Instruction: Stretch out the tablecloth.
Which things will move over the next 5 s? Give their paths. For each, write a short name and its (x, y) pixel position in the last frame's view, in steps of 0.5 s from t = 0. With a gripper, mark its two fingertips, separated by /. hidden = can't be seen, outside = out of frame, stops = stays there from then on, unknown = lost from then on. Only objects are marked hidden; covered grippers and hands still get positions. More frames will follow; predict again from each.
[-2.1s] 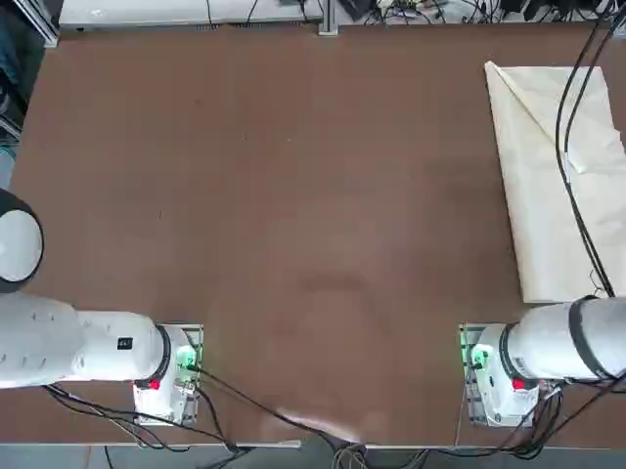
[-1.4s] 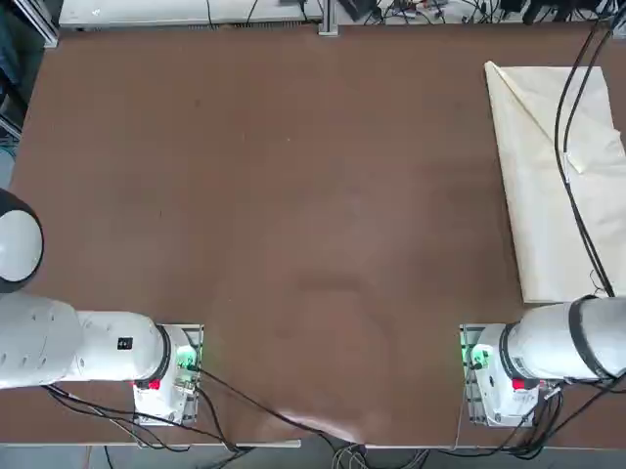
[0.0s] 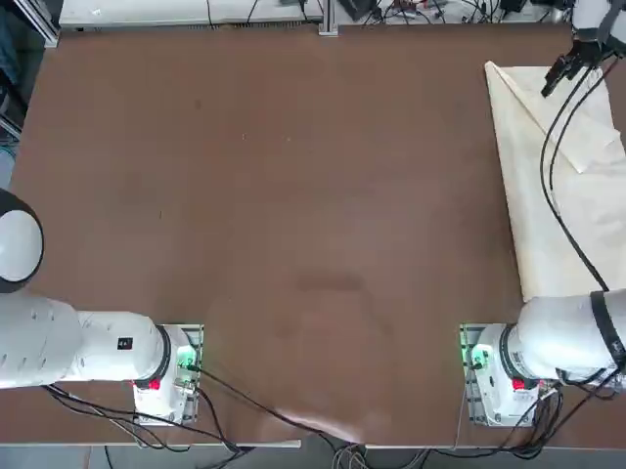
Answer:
right gripper: (544, 96)/(567, 80) (543, 106)/(564, 88) (545, 116)/(564, 100) (557, 131)/(573, 117) (568, 147)/(582, 135) (565, 159)/(579, 150) (559, 167)/(572, 160) (558, 168)/(570, 161) (557, 168)/(568, 161) (559, 162)/(565, 161) (560, 159)/(564, 160)

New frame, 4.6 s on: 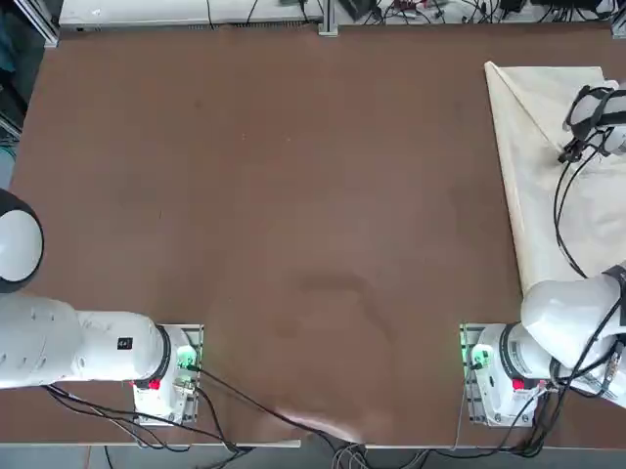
cream tablecloth: (564, 184) (564, 184) (564, 184) (564, 184) (564, 183) (563, 183) (559, 182) (556, 181) (551, 179) (544, 177) (538, 177)
right gripper: (560, 160)/(564, 160) (560, 158)/(563, 159) (559, 154)/(561, 156) (557, 150)/(559, 152) (545, 147)/(548, 149) (524, 144)/(527, 147) (500, 140)/(503, 142) (476, 136)/(479, 138) (451, 132)/(454, 134) (430, 130)/(433, 132) (416, 131)/(419, 133)

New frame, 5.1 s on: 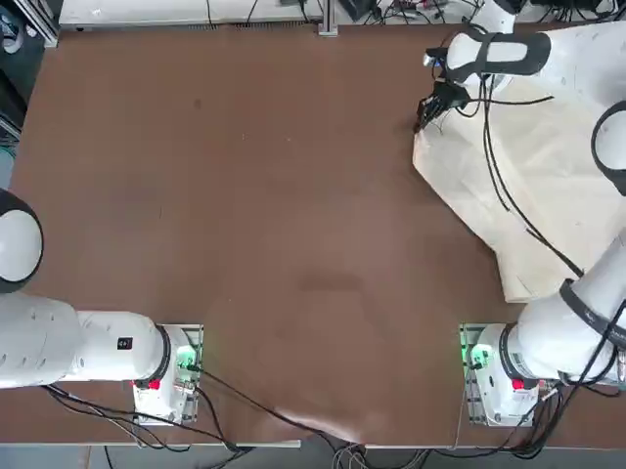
cream tablecloth: (537, 177) (531, 179) (526, 182) (522, 184) (517, 185) (513, 186) (509, 185) (505, 185) (503, 184) stops
right gripper: (414, 131)/(417, 133) (403, 121)/(406, 123) (404, 106)/(407, 108) (404, 96)/(408, 98) (404, 87)/(407, 89) (404, 81)/(407, 83) (401, 76)/(404, 78) (399, 72)/(402, 74) (396, 71)/(399, 74) (393, 70)/(396, 73) (390, 69)/(394, 72)

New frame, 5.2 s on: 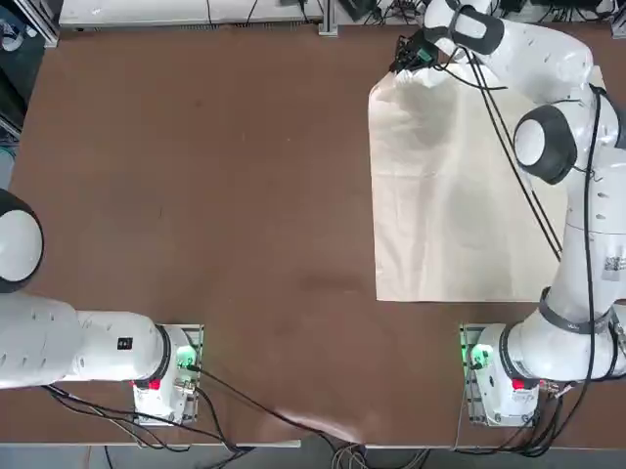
right gripper: (389, 68)/(392, 71) (388, 67)/(391, 70) (387, 65)/(390, 68) (386, 65)/(389, 68) (384, 64)/(389, 69) (382, 59)/(395, 70) (381, 55)/(399, 69) (389, 45)/(408, 58) (409, 32)/(429, 41) (446, 18)/(468, 21) outside

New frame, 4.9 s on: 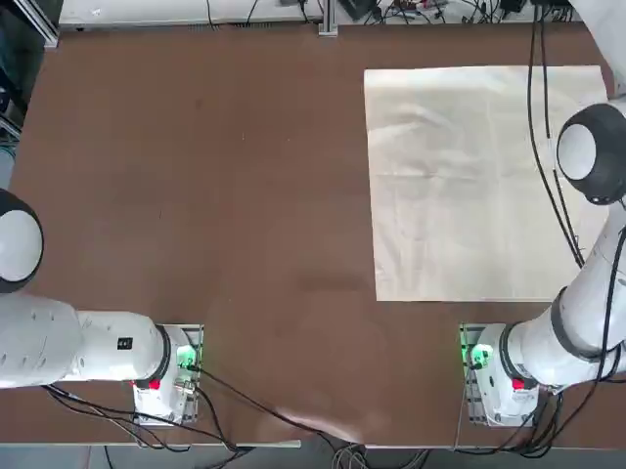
right gripper: outside outside (447, 64)/(473, 63) (444, 155)/(469, 153) (438, 200)/(463, 201) (433, 229)/(455, 232) (432, 249)/(446, 252) (434, 261)/(444, 263) (433, 266)/(441, 268) (430, 269)/(437, 271) (419, 269)/(425, 271)

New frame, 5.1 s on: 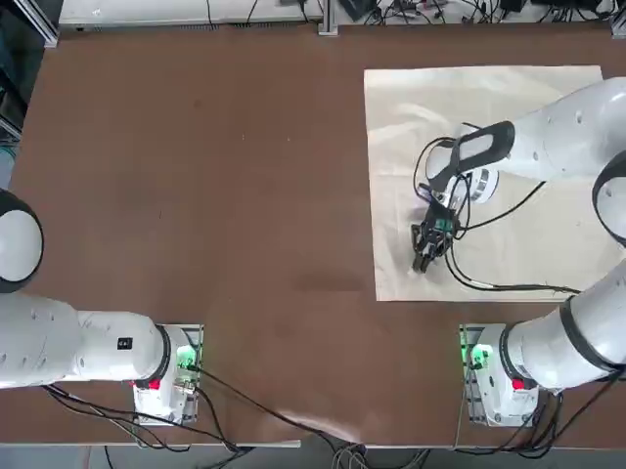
right gripper: (416, 270)/(423, 272) (407, 270)/(415, 273) (397, 269)/(404, 273) (388, 269)/(396, 273) (378, 266)/(386, 270) (362, 248)/(369, 252) (361, 236)/(369, 240) (367, 228)/(376, 231) (373, 219)/(382, 223) (397, 170)/(412, 172) (428, 107)/(449, 106)

